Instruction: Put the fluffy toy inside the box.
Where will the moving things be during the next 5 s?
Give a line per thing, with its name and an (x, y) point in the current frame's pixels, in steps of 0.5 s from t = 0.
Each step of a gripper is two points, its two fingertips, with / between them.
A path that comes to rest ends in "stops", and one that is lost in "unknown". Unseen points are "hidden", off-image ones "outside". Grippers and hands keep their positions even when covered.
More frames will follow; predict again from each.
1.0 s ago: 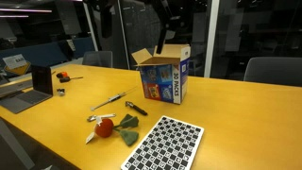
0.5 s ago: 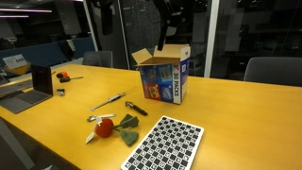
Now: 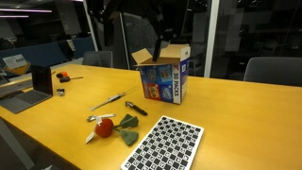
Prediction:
red plush radish with green leaves: (115, 129) (115, 129) (115, 129) (115, 129) (115, 129) (116, 129) (122, 120) (129, 111) (135, 77) (143, 19) (153, 22)
gripper: (156, 60)/(114, 48) (125, 86)/(105, 73) (106, 104)/(100, 90) (97, 122)/(98, 108) (96, 127)/(98, 115) (94, 135)/(96, 124) (97, 135)/(98, 130) (111, 123)/(110, 121) (123, 88)/(122, 86) (135, 30)/(133, 31) (148, 23)/(146, 23)

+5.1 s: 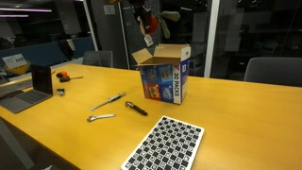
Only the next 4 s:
red plush radish with green leaves: (156, 24) (161, 56) (163, 60) (158, 59) stops
gripper: (149, 34)/(147, 33) (154, 64)/(152, 64) (159, 67)/(153, 65) (160, 41)/(150, 40) outside/(139, 3) outside outside (154, 8)/(129, 19) (154, 36)/(129, 40)

